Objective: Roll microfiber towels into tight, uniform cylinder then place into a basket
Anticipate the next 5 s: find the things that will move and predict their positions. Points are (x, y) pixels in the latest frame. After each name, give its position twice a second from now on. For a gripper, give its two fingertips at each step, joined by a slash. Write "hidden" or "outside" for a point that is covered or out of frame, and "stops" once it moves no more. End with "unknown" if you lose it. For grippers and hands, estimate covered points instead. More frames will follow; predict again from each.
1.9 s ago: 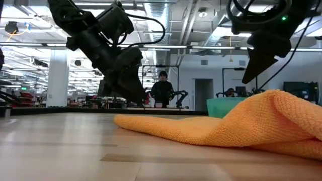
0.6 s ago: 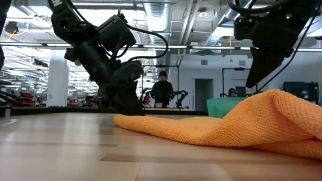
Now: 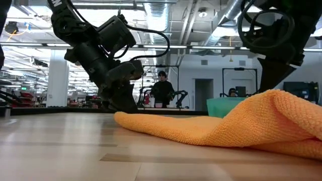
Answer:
orange microfiber towel: (242, 126) (233, 126) (233, 126) (233, 126) (233, 126) (233, 126) (232, 126) (219, 118) (200, 97) (172, 73) (149, 57)
robot's left gripper: (138, 122)/(138, 122) (130, 119)/(130, 119) (131, 118)/(131, 118) (130, 119)/(130, 119) (129, 119)/(129, 119) (129, 119)/(129, 119) (130, 118)/(130, 118) (129, 96)/(129, 96) (110, 34)/(110, 34) (110, 1)/(110, 1) outside
robot's right gripper: (261, 94)/(263, 94) (246, 93)/(249, 93) (238, 91)/(241, 92) (242, 103)/(246, 103) (247, 127)/(249, 125) (241, 119)/(243, 118) (239, 119)/(239, 119) (231, 96)/(231, 96) (212, 11)/(212, 12) outside outside

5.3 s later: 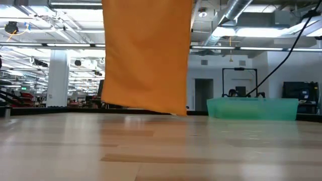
orange microfiber towel: (147, 50) (139, 57) (135, 78) (132, 103) (128, 108) (123, 114) (122, 117) (120, 121) (119, 123) stops
robot's left gripper: outside outside (64, 27)/(64, 27) (77, 68)/(77, 68) (80, 83)/(80, 83) (83, 87)/(83, 87) (84, 87)/(84, 87) (84, 85)/(86, 86) (88, 84)/(90, 83) (105, 82)/(107, 80) (127, 91)/(129, 88)
robot's right gripper: outside outside (222, 10)/(222, 10) (215, 68)/(215, 68) (208, 102)/(208, 102) (202, 107)/(202, 107) (200, 111)/(200, 111) (198, 110)/(200, 111) (201, 99)/(206, 102) (202, 48)/(205, 54) (201, 49)/(203, 54)

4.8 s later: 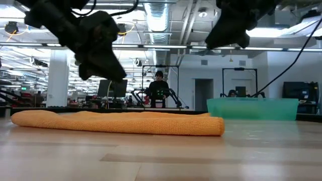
orange microfiber towel: (119, 123) (119, 123) (131, 122) (131, 118) (128, 118) (128, 118) (128, 118) (128, 118) (128, 118) (131, 118) (131, 119)
robot's left gripper: (123, 81)/(125, 78) (125, 118)/(127, 116) (132, 124)/(135, 123) (133, 121)/(136, 122) (133, 96)/(136, 96) (99, 95)/(96, 97) (107, 91)/(103, 93) (162, 93)/(161, 98) (182, 100)/(182, 105) (179, 124)/(179, 129) (165, 115)/(162, 120)
robot's right gripper: (205, 43)/(207, 49) (197, 52)/(200, 57) (197, 53)/(200, 58) (198, 51)/(201, 56) (197, 50)/(200, 55) (197, 50)/(200, 55) (199, 48)/(200, 53) (196, 45)/(198, 50) stops

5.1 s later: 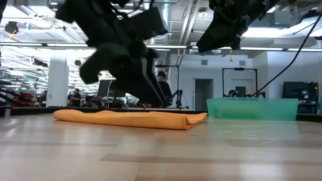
orange microfiber towel: (130, 119) (130, 119) (130, 119) (132, 119) (130, 117) (128, 113) (128, 111) (128, 110) (128, 109) (119, 90) (109, 68)
robot's left gripper: (164, 104)/(161, 108) (161, 103)/(157, 109) (175, 114)/(171, 126) (174, 130)/(171, 138) (151, 133)/(151, 133) (127, 99)/(127, 99) (125, 101)/(125, 101) (127, 98)/(127, 98) (126, 98)/(126, 98) (122, 64)/(122, 64) (102, 19)/(102, 19)
robot's right gripper: (197, 46)/(199, 51) (197, 46)/(199, 51) (196, 46)/(198, 51) (200, 50)/(201, 54) (218, 60)/(216, 62) (200, 89)/(197, 85) (185, 122)/(181, 114) (190, 127)/(186, 119) (190, 128)/(190, 126) (185, 121)/(185, 120) (173, 37)/(173, 37)

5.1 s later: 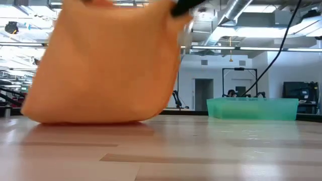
orange microfiber towel: (107, 63) (105, 56) (104, 49) (109, 56) (125, 83) (133, 100) (129, 104) (128, 102) (128, 102) (127, 104) (124, 105)
robot's left gripper: (95, 1)/(95, 1) outside outside outside (109, 65)/(109, 65) (108, 78)/(108, 78) (95, 86)/(95, 86) (88, 88)/(88, 88) (110, 68)/(110, 68) (106, 84)/(106, 84) (92, 91)/(92, 91)
robot's right gripper: (173, 15)/(173, 15) outside outside (174, 7)/(174, 7) (174, 60)/(174, 60) (173, 71)/(173, 71) (171, 101)/(171, 101) (170, 96)/(170, 96) (170, 71)/(170, 71) (167, 85)/(167, 85) (166, 94)/(166, 94)

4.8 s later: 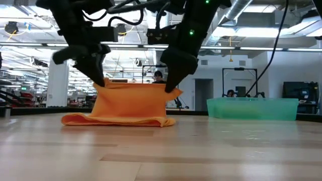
orange microfiber towel: (126, 106) (122, 104) (120, 105) (122, 111) (121, 115) (120, 117) (120, 117) (120, 118) (120, 118) (122, 117) (127, 120)
robot's left gripper: (100, 88)/(100, 88) (84, 91)/(84, 91) (71, 88)/(71, 88) (64, 92)/(64, 92) (58, 95)/(53, 93) (58, 100)/(52, 99) (80, 94)/(76, 96) (72, 105)/(65, 107) (76, 102)/(68, 105) (81, 117)/(74, 121) (75, 118)/(68, 118)
robot's right gripper: (169, 92)/(169, 92) (166, 96)/(166, 96) (166, 96)/(166, 96) (167, 101)/(167, 101) (164, 107)/(164, 107) (162, 108)/(163, 107) (182, 76)/(182, 78) (212, 34)/(212, 38) (207, 31)/(207, 34) stops

